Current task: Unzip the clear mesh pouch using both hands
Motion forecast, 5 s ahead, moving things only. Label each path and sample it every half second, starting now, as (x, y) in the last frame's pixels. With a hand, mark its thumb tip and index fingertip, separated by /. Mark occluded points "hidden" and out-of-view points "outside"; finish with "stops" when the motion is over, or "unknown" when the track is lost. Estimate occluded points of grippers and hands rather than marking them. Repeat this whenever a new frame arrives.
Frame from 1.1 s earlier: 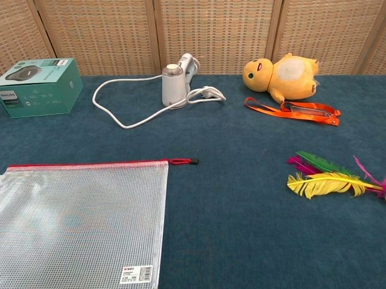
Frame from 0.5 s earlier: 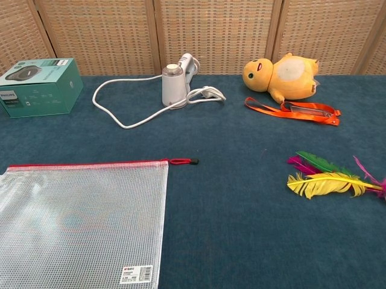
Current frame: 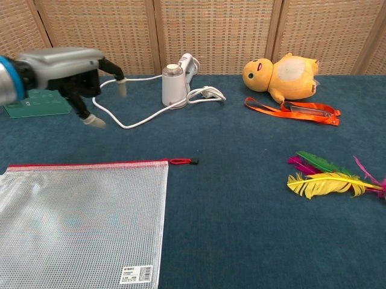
clear mesh pouch with red zipper: (74, 224) (74, 224) (74, 224) (74, 224) (74, 224) (78, 223) (98, 215) (135, 190) (163, 173) (174, 168) (178, 166)
left robot hand: (104, 125)/(124, 96) (173, 145)/(182, 129) (184, 156)/(190, 146) (184, 164)/(189, 155) (185, 166)/(190, 158) (188, 156)/(189, 152) (198, 128)/(198, 123) (211, 82)/(210, 77) (224, 56)/(222, 50) (233, 51)/(231, 46) (236, 50)/(234, 45)
right robot hand: outside outside outside outside outside outside outside outside (326, 110)/(304, 96) (262, 102)/(251, 95) (244, 100)/(238, 93)

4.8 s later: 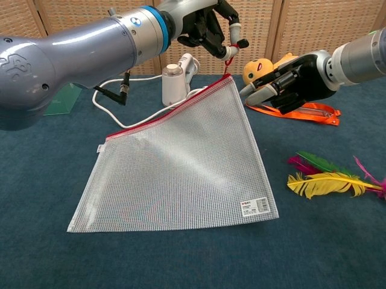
clear mesh pouch with red zipper: (177, 167) (179, 165) (181, 163) (183, 159) (191, 152) (213, 139) (225, 124) (230, 103) (237, 91) (236, 97) (211, 132)
left robot hand: (237, 50)/(235, 45) (235, 49)/(232, 44) (234, 49)/(232, 43) (234, 49)/(232, 44) (220, 54)/(218, 49) (202, 62)/(201, 57) (187, 66)/(186, 61) (152, 63)/(151, 59) (126, 60)/(126, 55) (118, 60)/(119, 45) (114, 67)/(121, 12)
right robot hand: (247, 102)/(239, 95) (240, 97)/(236, 90) (233, 93)/(232, 86) (230, 89)/(231, 83) (236, 81)/(237, 76) (243, 61)/(245, 57) (253, 38)/(255, 36) (281, 23)/(283, 21) (305, 22)/(307, 19) (315, 30)/(318, 24) (317, 52)/(322, 33)

